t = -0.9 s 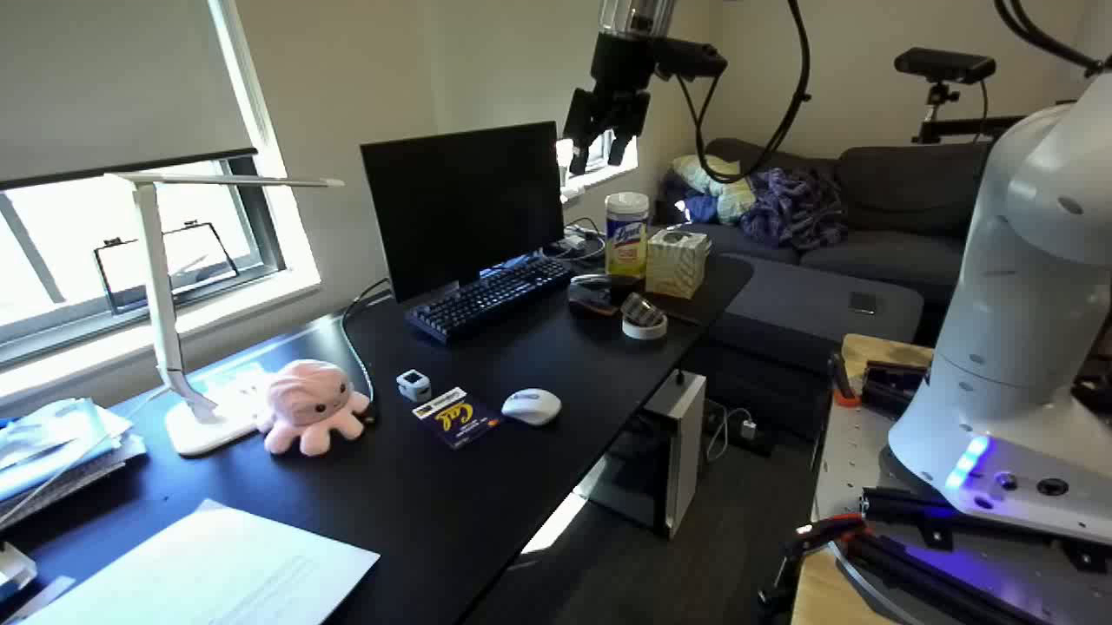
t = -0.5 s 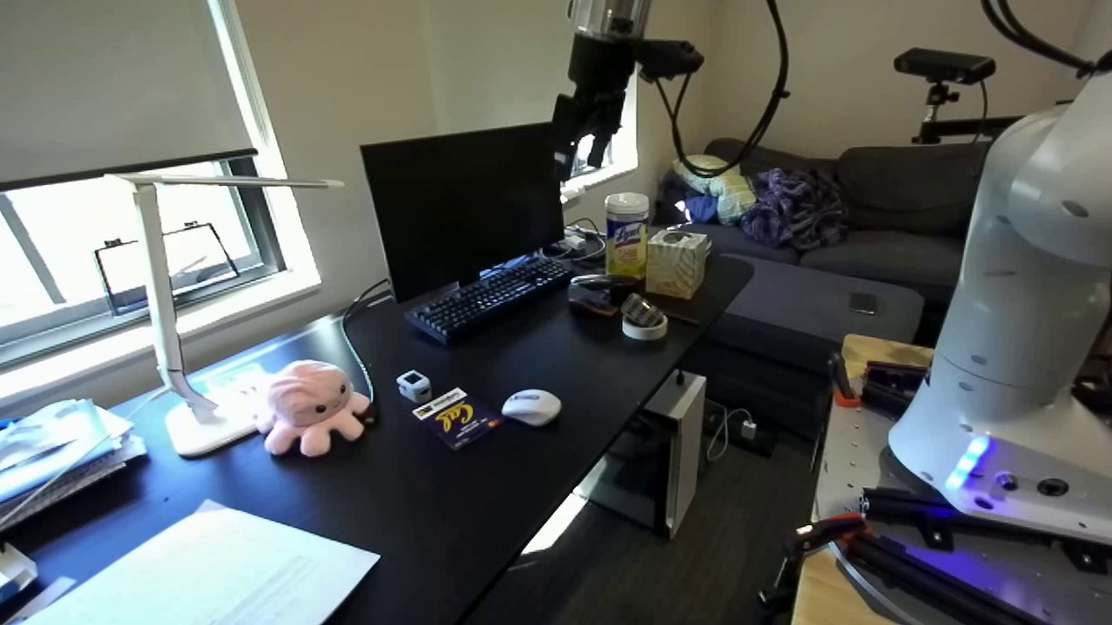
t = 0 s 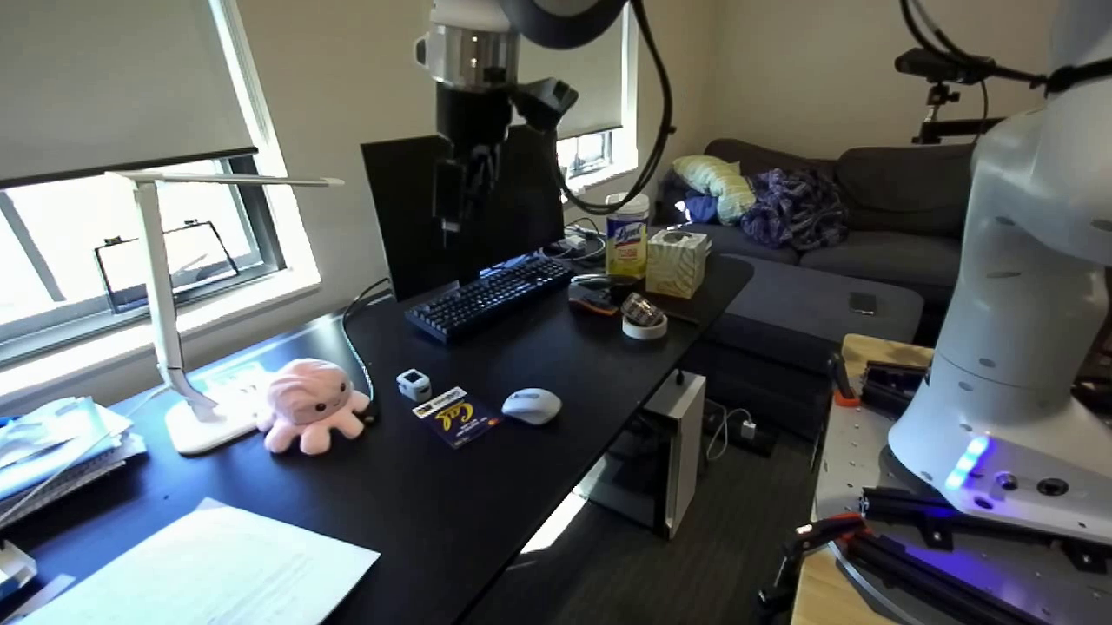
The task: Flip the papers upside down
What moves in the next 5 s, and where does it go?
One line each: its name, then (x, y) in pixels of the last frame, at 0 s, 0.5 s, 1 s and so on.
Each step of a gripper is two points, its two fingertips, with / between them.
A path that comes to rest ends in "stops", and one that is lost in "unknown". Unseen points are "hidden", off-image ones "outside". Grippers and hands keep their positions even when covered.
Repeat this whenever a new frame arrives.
white papers: (205, 595) (205, 595) (205, 595) (205, 595) (205, 595) (205, 595) (205, 595) (204, 594) (201, 592) (218, 574) (230, 527)
gripper: (482, 217)/(459, 245) (455, 232)/(433, 261) (411, 354)/(407, 399) (362, 459)/(372, 517) (349, 488)/(363, 548) (329, 552)/(352, 623) (329, 538)/(356, 614) (322, 547)/(339, 622) (310, 567)/(318, 601) (323, 588)/(324, 595) (368, 521)/(368, 527)

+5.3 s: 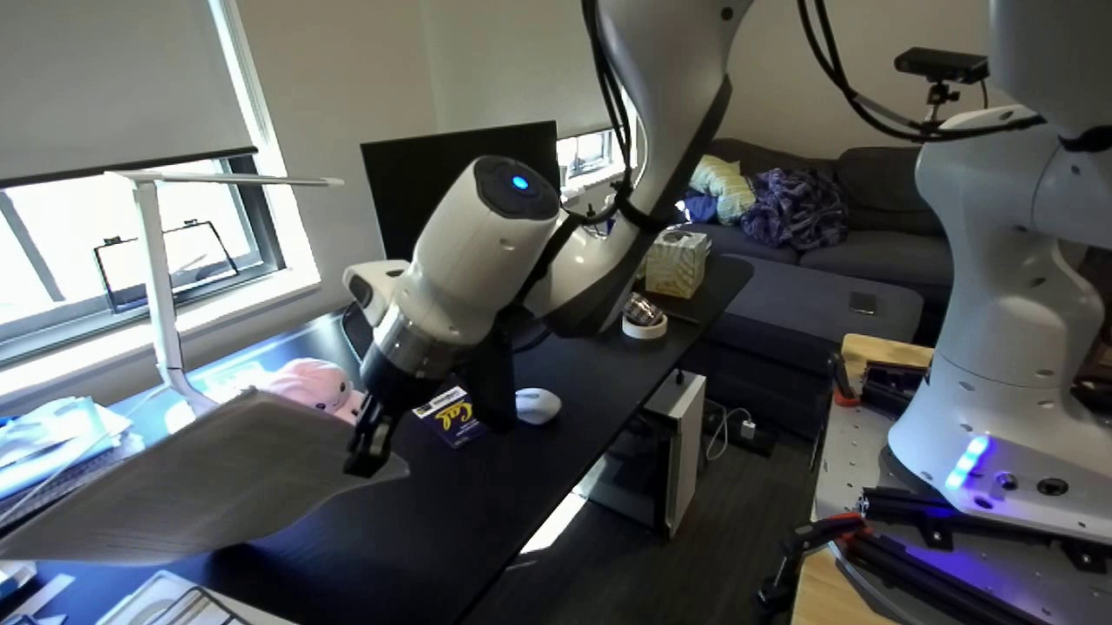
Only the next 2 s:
white papers: (208, 486) (213, 512) (132, 505) (205, 502) (268, 496)
gripper: (354, 451)/(353, 456) (303, 455)/(300, 458) (214, 488)/(209, 489) (293, 512)/(289, 513) (379, 507)/(368, 512)

